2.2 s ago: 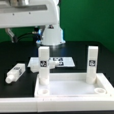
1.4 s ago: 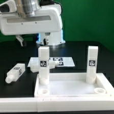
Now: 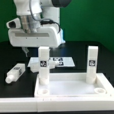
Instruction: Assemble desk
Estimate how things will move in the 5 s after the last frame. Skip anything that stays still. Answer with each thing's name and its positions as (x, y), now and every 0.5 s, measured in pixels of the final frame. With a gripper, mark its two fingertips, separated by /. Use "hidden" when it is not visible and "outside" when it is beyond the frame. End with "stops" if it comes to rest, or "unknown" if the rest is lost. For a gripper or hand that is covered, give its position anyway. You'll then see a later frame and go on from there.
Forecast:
white desk leg: (44, 66) (44, 66) (44, 66) (37, 64) (34, 65) stops
gripper: (30, 56)/(45, 57) (33, 63)/(46, 65) (35, 66)/(45, 68) (33, 64)/(39, 64) (30, 65)/(36, 66) (27, 65)/(38, 66) (23, 61)/(36, 61) (23, 61)/(34, 60) (22, 62)/(33, 63) (26, 64)/(37, 65) (26, 64)/(37, 66)

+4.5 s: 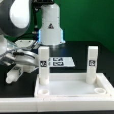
white desk leg: (33, 65) (33, 65) (33, 65) (34, 65) (34, 64) (31, 54) (27, 50) (23, 50) (24, 38) (32, 37) (51, 40)
white desk leg: (15, 73) (15, 73) (15, 73) (20, 73) (25, 73) stops
gripper: (26, 64)/(37, 65) (26, 64)/(37, 66) (23, 64)/(33, 67) (24, 64)/(33, 67) (26, 64)/(31, 66) (23, 53)/(27, 54) (17, 50)/(22, 50) (11, 43)/(17, 42) (12, 20)/(22, 18) (15, 21)/(25, 19) (50, 23)/(61, 22)

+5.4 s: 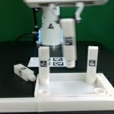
white desk leg: (69, 42) (93, 47) (103, 59) (105, 66) (105, 68) (105, 70) (104, 72) (104, 73) stops
gripper: (68, 23)/(80, 23) (97, 30)/(108, 30) (98, 41)/(109, 41) (100, 48)/(110, 48) (100, 51)/(110, 51) (101, 52)/(112, 51) (101, 53)/(111, 53) (100, 56)/(111, 56) (97, 56)/outside (90, 57)/outside (88, 59)/outside

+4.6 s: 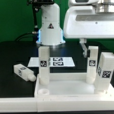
white desk leg: (105, 74) (104, 73) (103, 73) (102, 73) (101, 73) (104, 73) (109, 74) (110, 76) stops
gripper: (90, 56)/outside (90, 60)/outside (98, 61)/(113, 62) (97, 61)/(108, 63) (94, 60)/(100, 63) (104, 58)/(105, 60) (105, 57)/(110, 59) (94, 59)/(113, 61) (101, 55)/outside (105, 58)/outside (112, 65)/outside

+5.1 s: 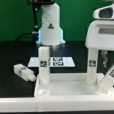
white desk leg: (110, 77) (110, 75) (108, 73) (103, 74) (100, 74) (100, 74) (100, 74) (100, 74) (100, 74) (100, 74) (98, 73)
gripper: (110, 66)/outside (109, 68)/outside (106, 68)/outside (97, 69)/(108, 71) (97, 69)/(105, 72) (99, 69)/(104, 72) (96, 67)/(108, 74) (99, 66)/(111, 71) (92, 61)/outside (87, 63)/(113, 62) (93, 63)/(104, 63)

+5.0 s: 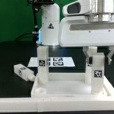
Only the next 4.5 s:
white desk leg: (98, 73) (100, 73) (101, 74) (102, 74) (102, 74) (102, 74) stops
gripper: (93, 63)/(104, 63) (94, 63)/(103, 64) (95, 62)/(99, 64) (104, 61)/(103, 63) (97, 59)/(108, 64) (92, 61)/(113, 63) (92, 63)/(113, 64) (97, 62)/(105, 64) (103, 62)/(105, 65) (95, 63)/(109, 66)

